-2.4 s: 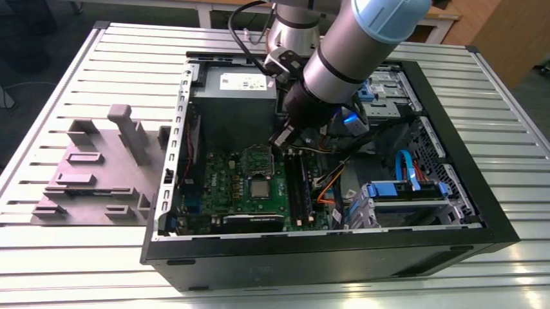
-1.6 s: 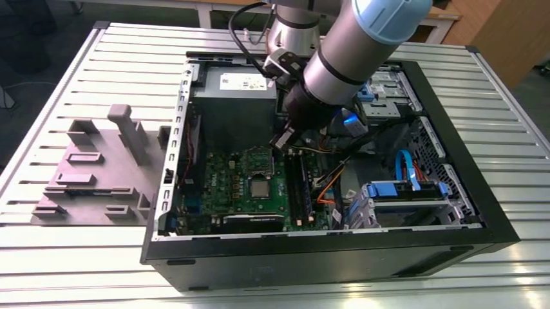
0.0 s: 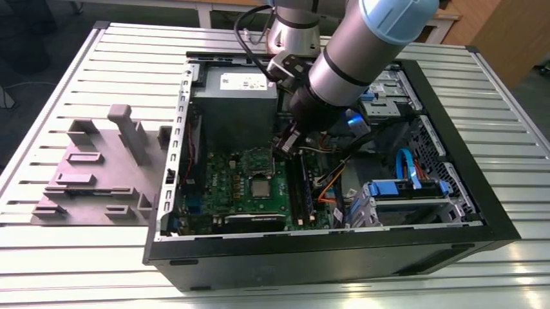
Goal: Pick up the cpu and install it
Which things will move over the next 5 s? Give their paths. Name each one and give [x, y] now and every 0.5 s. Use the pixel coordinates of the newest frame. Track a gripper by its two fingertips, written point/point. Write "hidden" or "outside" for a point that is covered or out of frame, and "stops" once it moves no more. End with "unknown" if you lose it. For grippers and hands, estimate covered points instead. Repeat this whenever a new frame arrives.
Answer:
metal CPU socket cover with lever: [259, 162] [259, 164] [260, 165] [260, 167] [260, 169] [261, 178] [262, 186] stops
gripper: [281, 160]/[281, 160] [281, 161]/[281, 162] [281, 163]/[281, 163] [281, 164]/[281, 164] [282, 166]/[282, 166] [282, 168]/[282, 168] [282, 171]/[282, 171] [282, 174]/[282, 174] stops

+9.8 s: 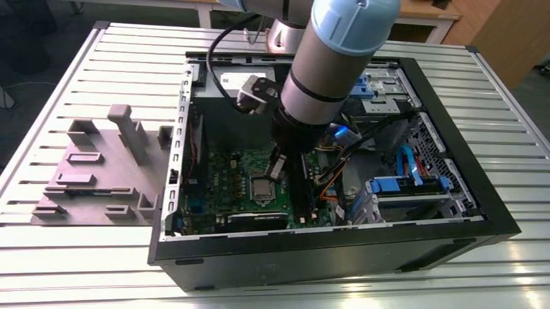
gripper: [275, 182]/[275, 182] [270, 183]/[270, 183] [270, 182]/[270, 182] [270, 181]/[270, 181] [270, 181]/[270, 181] [270, 180]/[270, 180] [270, 180]/[270, 180] [270, 179]/[270, 179] [270, 174]/[270, 174] [270, 170]/[270, 170] [270, 167]/[270, 167]

